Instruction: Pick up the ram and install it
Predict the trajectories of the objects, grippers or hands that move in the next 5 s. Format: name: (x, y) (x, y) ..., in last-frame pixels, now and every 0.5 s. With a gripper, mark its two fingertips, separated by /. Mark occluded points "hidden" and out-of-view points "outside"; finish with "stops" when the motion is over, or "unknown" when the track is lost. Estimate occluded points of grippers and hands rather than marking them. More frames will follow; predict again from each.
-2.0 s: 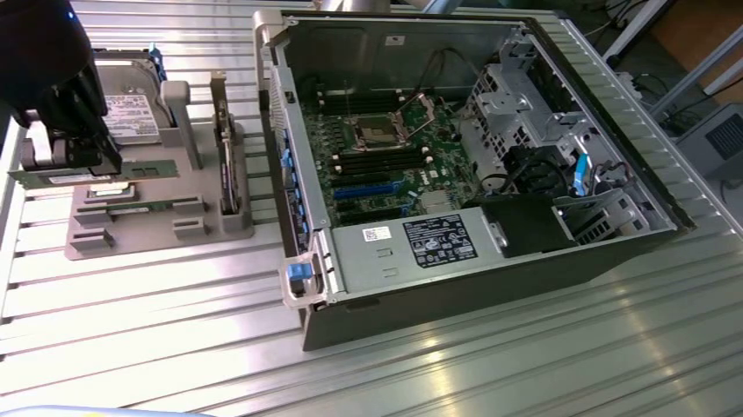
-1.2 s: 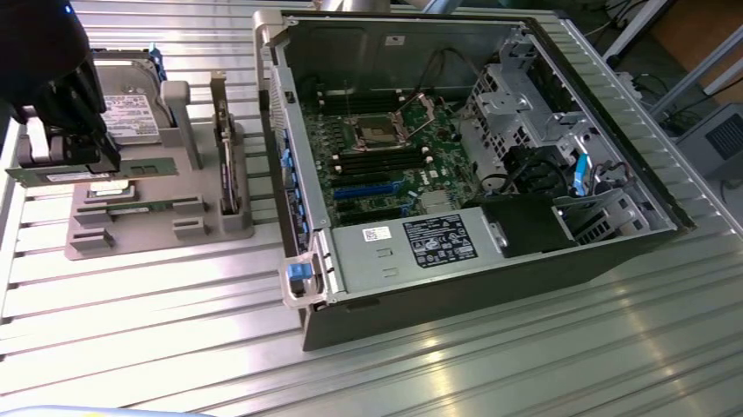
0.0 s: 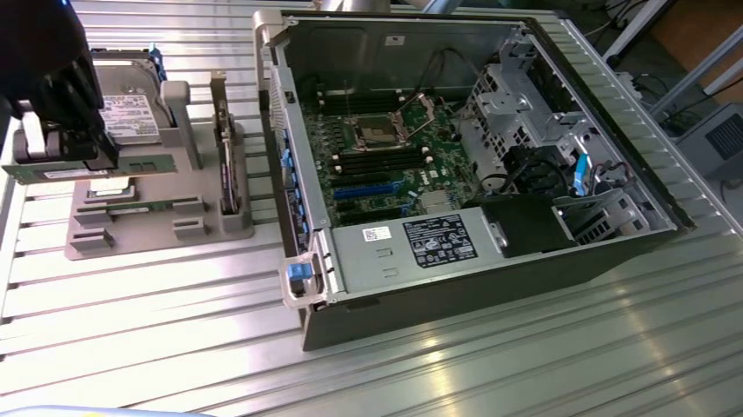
green RAM stick: (91, 169) (89, 167) (87, 166) (86, 163) (85, 161) (83, 159) (82, 158) (79, 155) (77, 153) stops
black robot gripper: (101, 168)/(102, 163) (100, 167)/(101, 162) (99, 164)/(100, 160) (98, 162)/(99, 158) (96, 160)/(98, 155) (95, 158)/(96, 154) (93, 157)/(94, 152) (92, 154)/(93, 149) (90, 151)/(91, 147) stops

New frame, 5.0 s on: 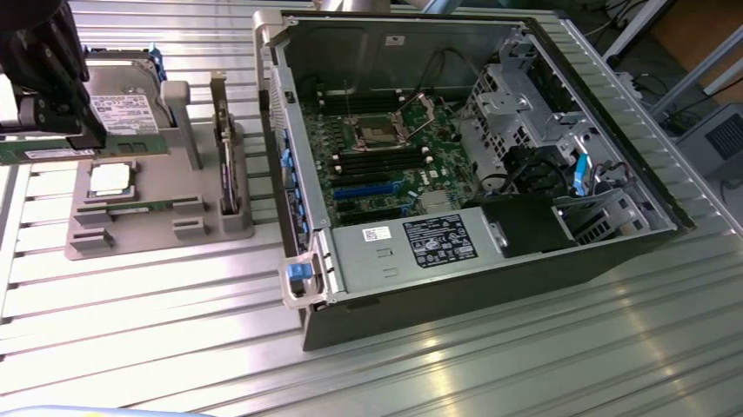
green RAM stick: (74, 149) (73, 148) (71, 145) (70, 142) (67, 139) (65, 136) (62, 133) (60, 130) (56, 125) (52, 118) (62, 118)
black robot gripper: (87, 148)/(88, 144) (86, 146)/(87, 141) (85, 143)/(86, 139) (84, 141)/(85, 137) (81, 138)/(83, 133) (79, 134)/(80, 130) (77, 131)/(78, 126) (75, 127)/(76, 122) (71, 122)/(72, 117) (66, 116)/(67, 111) (76, 115)/(77, 111)

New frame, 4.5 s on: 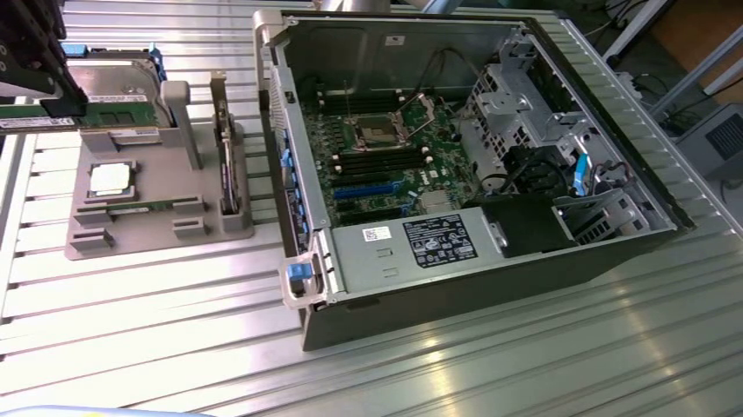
green RAM stick: (52, 118) (62, 118) (71, 118) (81, 117) (91, 117) (124, 115) (163, 113) (213, 111) (265, 109) (305, 107) (340, 105)
black robot gripper: (66, 116)/(67, 111) (76, 115)/(77, 111) (86, 115)/(88, 110) (97, 114)/(98, 109) (107, 114)/(108, 109) (140, 112)/(141, 107) (180, 110)/(180, 106) (230, 108)/(230, 104) (281, 107)/(281, 102) (319, 105)/(319, 100) (355, 104)/(355, 99)

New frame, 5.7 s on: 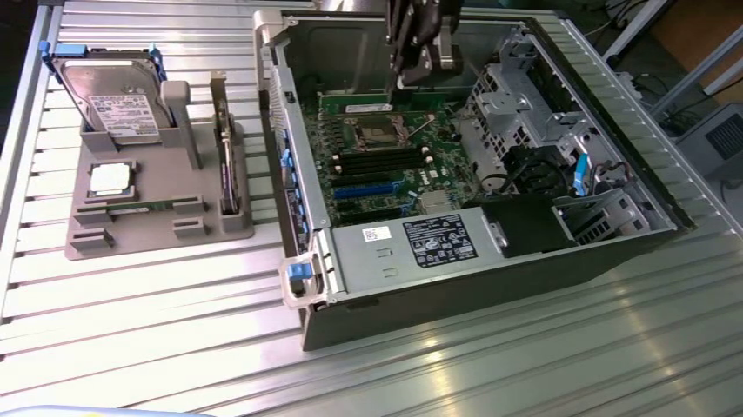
green RAM stick: (382, 104) (415, 103) (445, 100) (469, 95) (477, 91) (482, 88) (479, 91) (477, 95) (475, 100) (471, 105) (468, 110)
black robot gripper: (401, 103)/(401, 98) (434, 102)/(433, 97) (463, 99)/(462, 94) (485, 94)/(484, 89) (492, 89)/(491, 84) (497, 86)/(496, 81) (494, 90)/(493, 85) (492, 94)/(490, 89) (489, 98)/(488, 94) (485, 104)/(484, 100) (482, 109)/(481, 105)

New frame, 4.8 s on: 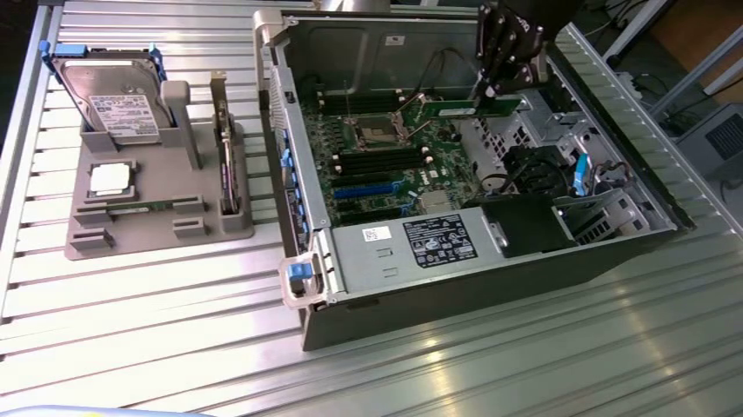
green RAM stick: (469, 109) (467, 113) (465, 117) (463, 121) (460, 125) (457, 129) (456, 131) (455, 133) (454, 136) (452, 138) (450, 141)
black robot gripper: (483, 108)/(482, 103) (481, 111)/(480, 107) (479, 115)/(477, 110) (477, 119)/(475, 114) (474, 123)/(473, 118) (471, 127)/(470, 123) (470, 130)/(469, 125) (468, 132)/(467, 128) (467, 134)/(466, 130) (465, 137)/(464, 133) (463, 140)/(462, 136)

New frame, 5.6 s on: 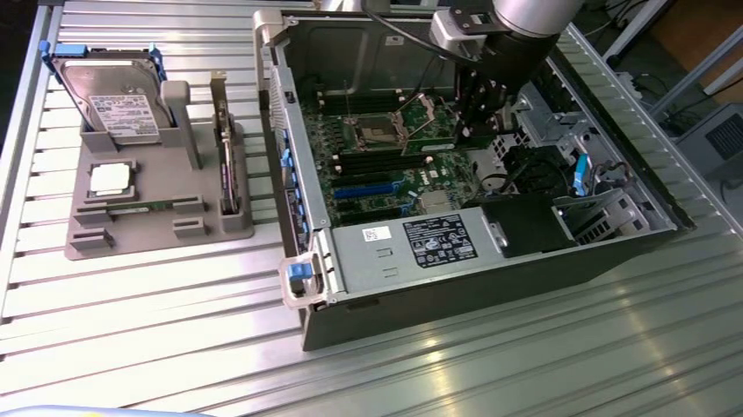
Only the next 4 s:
green RAM stick: (448, 145) (447, 147) (446, 150) (444, 152) (439, 154) (432, 156) (425, 158) (418, 160) (412, 162)
black robot gripper: (461, 144)/(460, 139) (459, 146)/(458, 141) (458, 148)/(457, 143) (457, 150)/(456, 145) (452, 152)/(451, 147) (444, 154)/(444, 150) (437, 157)/(437, 152) (430, 159)/(429, 154) (424, 161)/(424, 156)

